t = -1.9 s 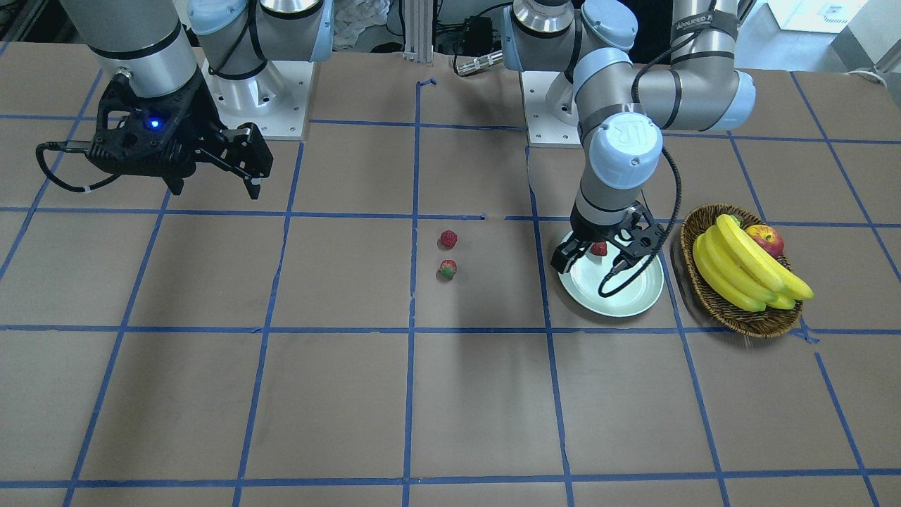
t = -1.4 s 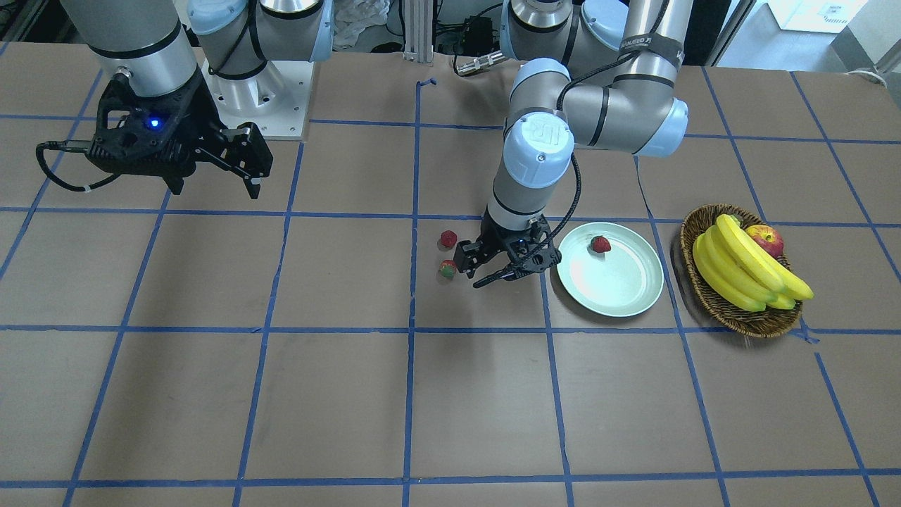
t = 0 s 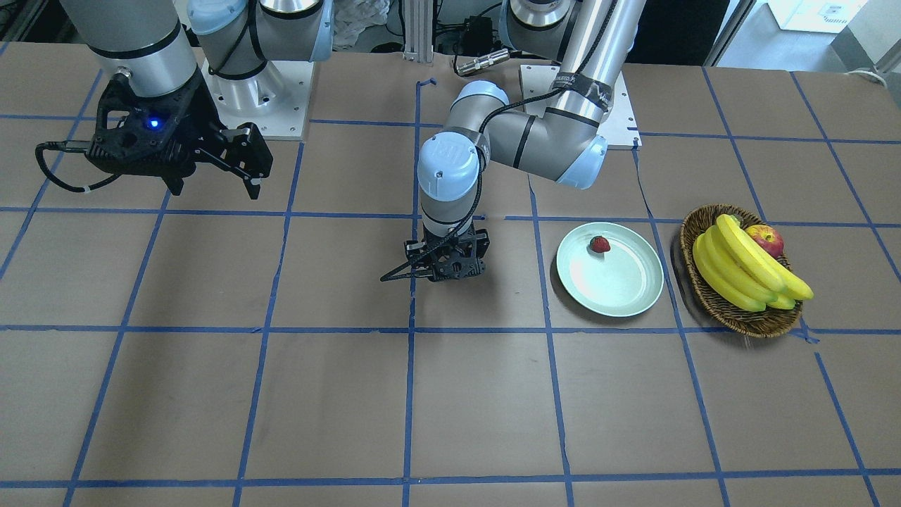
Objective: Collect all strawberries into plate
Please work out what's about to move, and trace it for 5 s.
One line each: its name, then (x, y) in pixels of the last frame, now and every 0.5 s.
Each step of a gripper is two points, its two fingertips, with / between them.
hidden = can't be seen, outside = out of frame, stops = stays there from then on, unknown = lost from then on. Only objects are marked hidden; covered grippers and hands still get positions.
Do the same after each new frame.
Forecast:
red strawberry: hidden hidden hidden hidden hidden (585, 256) (584, 270) (582, 284) stops
robot's left gripper: (465, 265)/(429, 271) (456, 267)/(441, 270) (484, 268)/(469, 271) (539, 244)/(523, 246) (599, 237)/(583, 237) (612, 238)/(580, 237) (579, 242)/(535, 244) (491, 250)/(448, 253) (462, 241)/(422, 248) (463, 237)/(427, 243) (464, 239)/(437, 244)

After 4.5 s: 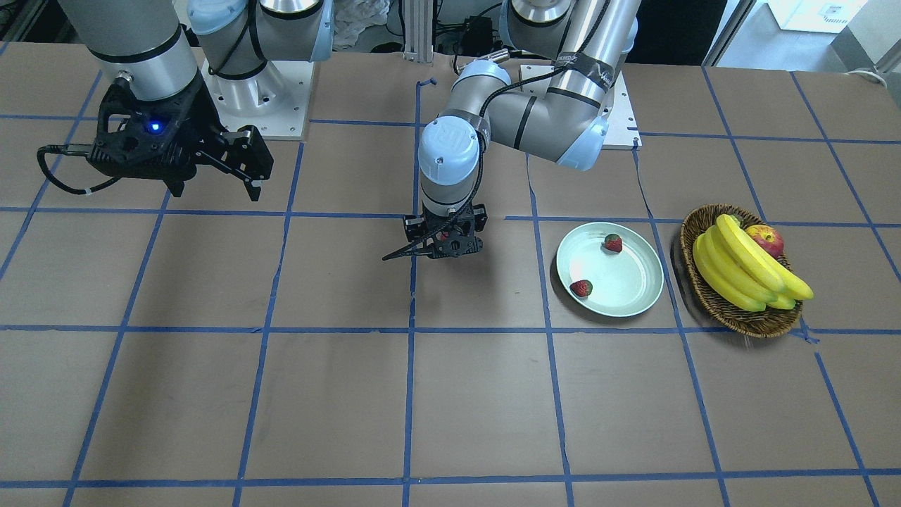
robot's left gripper: (463, 237)/(426, 243) (464, 239)/(437, 244) (460, 241)/(444, 244) (471, 250)/(456, 252) (562, 265)/(546, 267) (616, 259)/(600, 260) (633, 257)/(592, 259) (678, 242)/(619, 247) (631, 218)/(563, 217) (613, 207)/(545, 207) (615, 205)/(550, 209)

